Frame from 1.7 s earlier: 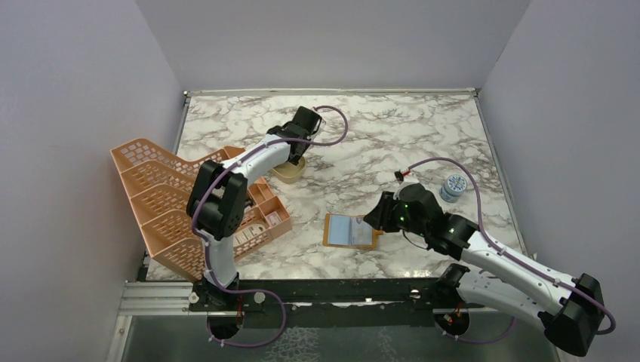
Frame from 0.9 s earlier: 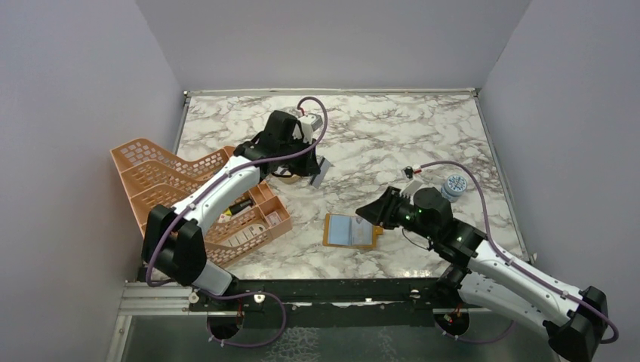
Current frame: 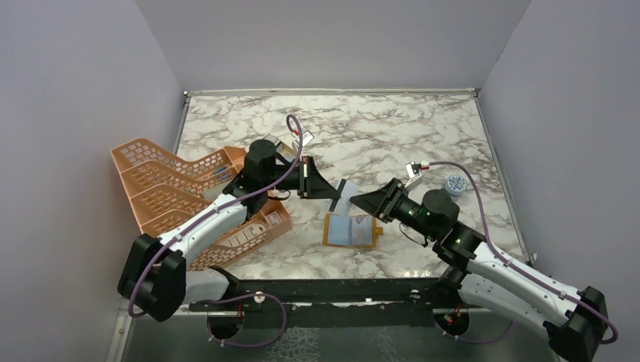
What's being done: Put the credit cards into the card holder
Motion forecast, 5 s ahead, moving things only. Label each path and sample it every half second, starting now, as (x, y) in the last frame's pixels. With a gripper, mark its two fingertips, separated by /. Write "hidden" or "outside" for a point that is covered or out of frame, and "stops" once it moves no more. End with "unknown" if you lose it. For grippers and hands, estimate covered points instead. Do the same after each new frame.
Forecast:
grey credit card with black stripe: (343, 197) (349, 206) (356, 214) (358, 227) (360, 226) (359, 226) (364, 228) (362, 232) stops
robot's left gripper: (341, 195)/(341, 195) (338, 206)/(341, 205) (330, 206)/(337, 206) (329, 214)/(335, 215) (326, 217)/(332, 218) (326, 222)/(330, 223) (328, 226)/(331, 227) (329, 227)/(331, 228) (329, 227)/(332, 228) (330, 229)/(333, 230) (333, 231)/(335, 232)
robot's right gripper: (351, 198)/(355, 201) (353, 202)/(353, 202) (362, 211)/(362, 211) (359, 222)/(359, 222) (358, 219)/(359, 219) (359, 219)/(360, 219) (364, 222)/(365, 222) (363, 227)/(364, 227) stops

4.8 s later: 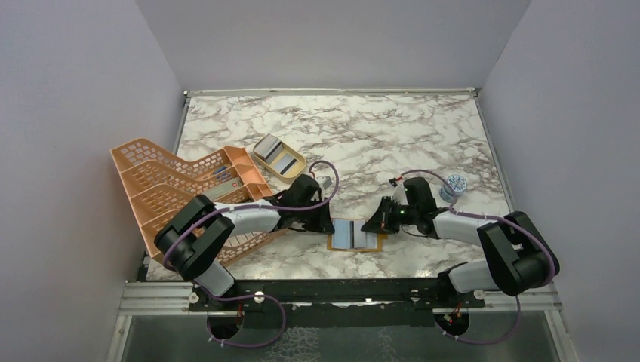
robot's left gripper: (332, 231)/(334, 231) (334, 233)/(337, 233) (335, 234)/(338, 234) (335, 234)/(338, 234) (336, 234)/(339, 235) (337, 234)/(340, 234) (338, 233)/(341, 234) (339, 233)/(342, 233) (340, 231)/(342, 232) (338, 225)/(347, 226) (345, 226)/(352, 227)

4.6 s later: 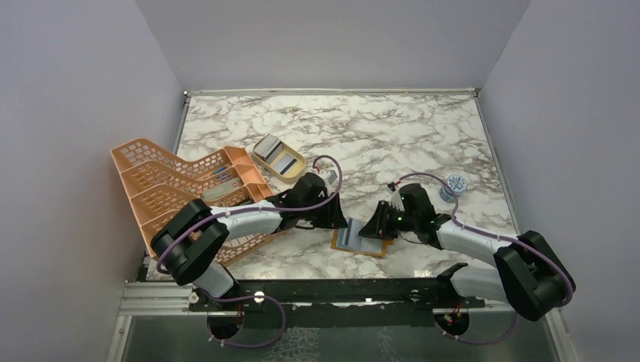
robot's left gripper: (339, 225)/(347, 225) (345, 225)/(353, 226) (339, 227)/(348, 227) (341, 225)/(351, 225) (344, 227)/(353, 227) (344, 227)/(353, 227) (344, 227)/(354, 227) (345, 227)/(355, 226) (349, 228)/(354, 228) (358, 229)/(364, 229) (369, 232)/(375, 232)
robot's right gripper: (359, 233)/(363, 234) (364, 227)/(367, 228) (361, 231)/(363, 232) (362, 236)/(364, 237) (362, 236)/(363, 236) (362, 230)/(364, 231) (362, 235)/(364, 236) (362, 235)/(364, 236) (362, 235)/(364, 235) (368, 218)/(377, 221) (379, 209)/(388, 211)

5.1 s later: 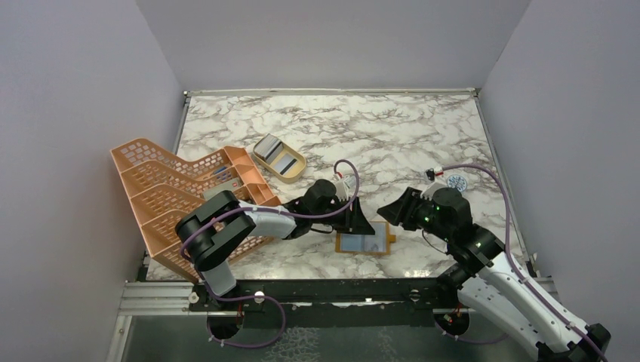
grey credit card with black stripe: (268, 148) (268, 148) hidden hidden hidden hidden hidden hidden hidden hidden (322, 179)
robot's left gripper: (369, 232)/(375, 232) (362, 222)/(371, 224) (309, 152)/(325, 158) (271, 139)/(286, 145) (266, 142)/(279, 149) (263, 144)/(275, 151) (264, 146)/(272, 151) (265, 145)/(270, 148) (270, 144)/(270, 144) (290, 137)/(290, 137) (318, 178)/(318, 178)
robot's right gripper: (379, 210)/(388, 212) (379, 211)/(388, 213) (376, 213)/(385, 215) (372, 212)/(382, 213) (371, 213)/(381, 213) (372, 213)/(381, 213) (372, 212)/(381, 213) (371, 213)/(380, 214) (371, 214)/(380, 215) (373, 222)/(382, 223) (380, 225)/(387, 226)

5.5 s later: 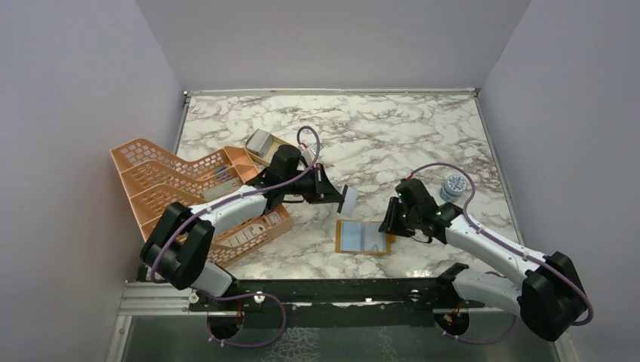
grey credit card with black stripe: (347, 201) (356, 219) (359, 230) (361, 236) (361, 236) (364, 237) (366, 237) stops
robot's left gripper: (344, 199)/(344, 199) (353, 216)/(353, 216) (357, 228)/(357, 228) (355, 235)/(355, 235) (353, 234)/(353, 234) (356, 235)/(356, 235) (360, 236)/(360, 236) (360, 234)/(360, 234) (359, 238)/(363, 237) stops

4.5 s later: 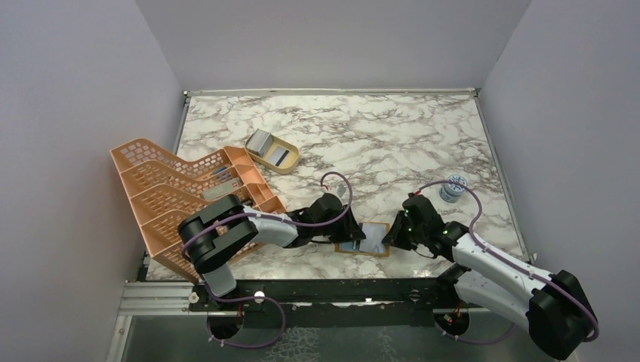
orange card holder with clear sleeves: (363, 237) (363, 237) (363, 237) (360, 237) (358, 236) (356, 235) (350, 233) stops
robot's left gripper: (358, 237)/(364, 235) (359, 237)/(365, 237) (362, 239)/(370, 239) (357, 237)/(366, 236) (353, 235)/(364, 234) (351, 234)/(364, 234) (346, 232)/(363, 233) (340, 230)/(358, 231) (341, 230)/(356, 231) (345, 231)/(359, 231) (351, 233)/(364, 233)
robot's right gripper: (384, 241)/(387, 242) (383, 241)/(386, 242) (383, 242)/(386, 243) (383, 242)/(386, 243) (384, 243)/(386, 244) (384, 243)/(386, 244) (383, 244)/(385, 245) (381, 244)/(384, 245) (376, 243)/(378, 244) (369, 242)/(371, 243) (365, 247)/(367, 248)

